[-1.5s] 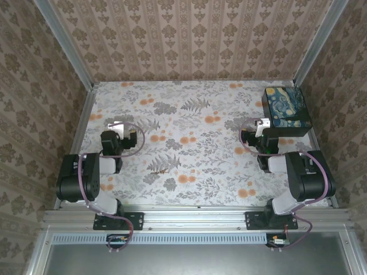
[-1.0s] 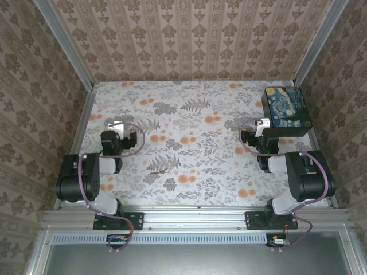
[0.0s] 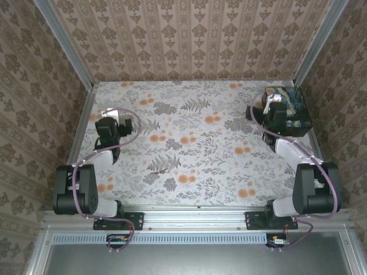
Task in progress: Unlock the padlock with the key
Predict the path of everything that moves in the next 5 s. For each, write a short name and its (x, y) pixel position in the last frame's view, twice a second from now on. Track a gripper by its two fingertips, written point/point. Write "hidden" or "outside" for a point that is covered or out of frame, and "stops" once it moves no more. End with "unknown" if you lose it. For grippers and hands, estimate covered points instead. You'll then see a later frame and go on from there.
Starry Night tin box: (286, 111) (283, 110) (280, 109) (262, 101) (241, 97) (230, 102) (219, 107) (214, 110) (209, 112) (204, 115) (203, 115)
small dark padlock: hidden hidden hidden hidden hidden hidden (225, 124) (220, 126) (213, 129) (207, 132) (205, 133)
robot's left gripper: (104, 122)/(125, 120) (115, 120)/(136, 119) (123, 120)/(144, 121) (128, 110)/(150, 112) (128, 111)/(149, 114) (130, 114)/(151, 117) (130, 114)/(151, 117) (143, 120)/(163, 121) (147, 138)/(167, 135) (114, 151)/(130, 138) (113, 152)/(128, 138)
robot's right gripper: (252, 108)/(272, 111) (298, 110)/(314, 123) (296, 109)/(311, 121) (241, 114)/(255, 117) (241, 101)/(258, 102) (241, 93)/(257, 91) (217, 109)/(230, 105) (195, 116)/(207, 117) (204, 122)/(213, 122) (162, 169)/(166, 163) (153, 173)/(155, 166)

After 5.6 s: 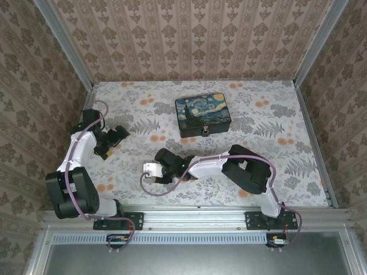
small keys on a ring: hidden hidden (166, 164) hidden hidden (166, 156) hidden hidden hidden (166, 159) (171, 156)
robot's left gripper: (112, 152)/(126, 137) (112, 151)/(126, 137) (135, 142)/(147, 135) (130, 139)/(140, 131) (129, 140)/(139, 132) (129, 140)/(139, 131) (129, 141)/(139, 133) (129, 142)/(139, 133) (130, 142)/(139, 134) (133, 145)/(143, 137) (140, 150)/(150, 144)
robot's right gripper: (155, 177)/(155, 170) (155, 170)/(155, 169) (167, 149)/(167, 149) (164, 160)/(167, 154) (164, 161)/(166, 154) (161, 151)/(164, 143) (163, 153)/(165, 144) (164, 157)/(165, 147) (164, 157)/(164, 151) (165, 155)/(165, 154) (170, 152)/(170, 152)

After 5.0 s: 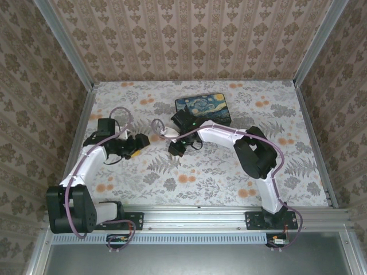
small keys on a ring: (171, 156) (174, 140) (170, 142) (169, 143) (170, 143) (170, 141) (170, 133) (174, 129) stops
robot's left gripper: (140, 151)/(150, 144) (152, 151)/(158, 141) (170, 146)/(171, 130) (172, 141)/(172, 130) (171, 139)/(171, 132) (169, 137)/(169, 137) (171, 124)/(171, 123) (175, 121)/(176, 121) stops
robot's right gripper: (170, 152)/(170, 152) (172, 137)/(172, 137) (166, 136)/(166, 136) (167, 141)/(167, 141) (170, 140)/(170, 140) (171, 140)/(171, 140) (175, 137)/(181, 137) (176, 129)/(180, 132) (173, 128)/(175, 130) (173, 128)/(175, 130) (173, 130)/(176, 133)

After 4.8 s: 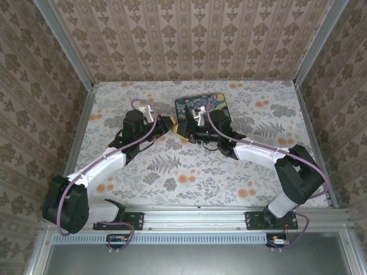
small keys on a ring: (173, 129) (173, 131) (174, 133) (175, 135) (175, 135) (175, 135) (174, 137) (173, 139) stops
robot's left gripper: (174, 120)/(174, 120) (174, 121)/(174, 121) (167, 122)/(170, 119) (169, 128)/(171, 127) (172, 134)/(173, 133) (172, 133)/(173, 133) (174, 132)/(174, 132) (169, 135)/(169, 135) stops
robot's right gripper: (173, 130)/(176, 133) (172, 129)/(173, 131) (175, 132)/(175, 132) (179, 136)/(179, 136) (178, 136)/(178, 136) (178, 135)/(178, 135) (178, 135)/(179, 136) (182, 136)/(187, 135) (176, 147)/(181, 139) (173, 146)/(178, 138) (172, 146)/(176, 138)

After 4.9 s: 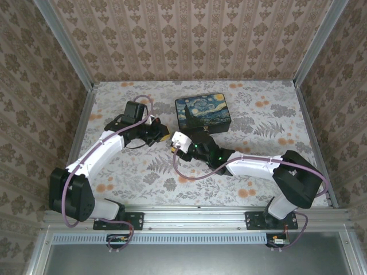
small keys on a ring: (172, 142) (172, 141) (171, 141) (177, 141) (183, 141) (183, 141) (183, 140) (183, 139) (184, 141) stops
robot's left gripper: (170, 134)/(170, 134) (170, 134)/(170, 134) (171, 134)/(171, 134) (165, 136)/(170, 131) (174, 127)/(177, 126) (178, 130)/(180, 130) (179, 131)/(180, 131) stops
robot's right gripper: (172, 146)/(176, 139) (172, 142)/(175, 136) (173, 139)/(175, 137) (176, 139)/(176, 139) (184, 139)/(184, 139) (182, 139)/(182, 139) (182, 137)/(182, 137) (182, 136)/(182, 136) (189, 132)/(191, 130) (183, 136)/(184, 134) (182, 138)/(182, 137)

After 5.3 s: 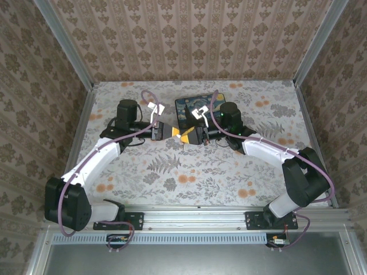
Starry Night tin box: (203, 115) (203, 115) (203, 115) (203, 115) (203, 115) (203, 115) (203, 115) (203, 125) (202, 138) (202, 141) (202, 141)
small keys on a ring: (182, 142) (182, 141) (209, 140) (235, 139) (241, 139) (240, 138) (237, 138) (237, 134) (237, 128) (233, 137) (227, 149)
robot's left gripper: (178, 132)/(178, 132) (178, 131)/(179, 131) (170, 125)/(177, 124) (196, 138)/(208, 139) (197, 138)/(209, 138) (201, 136)/(211, 135) (202, 135)/(207, 135) (199, 140)/(204, 141) (197, 133)/(202, 133) (195, 132)/(200, 132) (183, 117)/(192, 124)
robot's right gripper: (181, 139)/(181, 138) (181, 139)/(181, 139) (196, 139)/(196, 139) (239, 134)/(239, 134) (243, 133)/(243, 133) (241, 133)/(241, 133) (238, 134)/(238, 134) (235, 137)/(235, 137) (237, 124)/(237, 124) (236, 131)/(236, 131) (224, 151)/(224, 151)

